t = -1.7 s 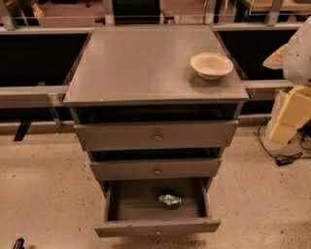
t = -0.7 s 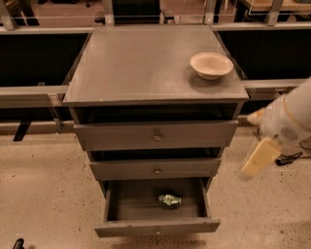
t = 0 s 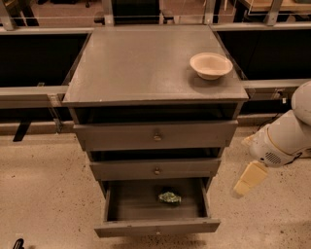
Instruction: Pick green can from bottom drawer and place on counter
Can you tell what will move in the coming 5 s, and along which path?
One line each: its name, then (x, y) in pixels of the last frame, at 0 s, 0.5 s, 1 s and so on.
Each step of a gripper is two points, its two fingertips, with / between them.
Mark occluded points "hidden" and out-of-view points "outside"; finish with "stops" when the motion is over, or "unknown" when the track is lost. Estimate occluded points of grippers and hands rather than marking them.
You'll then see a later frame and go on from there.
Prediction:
white gripper with yellow fingers: (242, 142)/(235, 196) (235, 158)/(223, 211) (227, 173)/(210, 227) (225, 180)/(208, 230) (205, 176)/(197, 226) (187, 183)/(183, 234) (181, 188)/(183, 242) (180, 194)/(181, 245) (182, 188)/(181, 237) (182, 185)/(180, 226) (178, 188)/(177, 221)

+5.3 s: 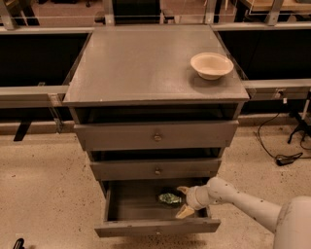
green can: (170, 199) (170, 199) (170, 199) (170, 199) (170, 199) (169, 199) (169, 197) (170, 199) (175, 197) (180, 196) (182, 196)
white gripper with yellow fingers: (177, 188)/(176, 217) (178, 186)/(176, 216) (176, 190)/(173, 210) (174, 189)/(172, 210) (175, 189)/(171, 209) (175, 189)/(171, 208) (175, 191)/(171, 206) (175, 192)/(171, 208) (180, 190)/(177, 206) (183, 186)/(184, 205) (182, 184)/(188, 204)

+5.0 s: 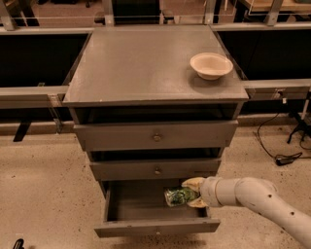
green can: (182, 196) (182, 185) (183, 159) (181, 134) (175, 116) (169, 100) (166, 86) (167, 80) (166, 77) stops
white gripper with yellow fingers: (182, 184)/(188, 204) (182, 173)/(188, 194) (183, 147)/(189, 170) (183, 122)/(187, 146) (178, 103)/(180, 128) (174, 86)/(174, 111) (172, 73)/(170, 99) (173, 68)/(170, 92) (172, 66)/(168, 89) (173, 60)/(168, 92) (179, 47)/(171, 106)

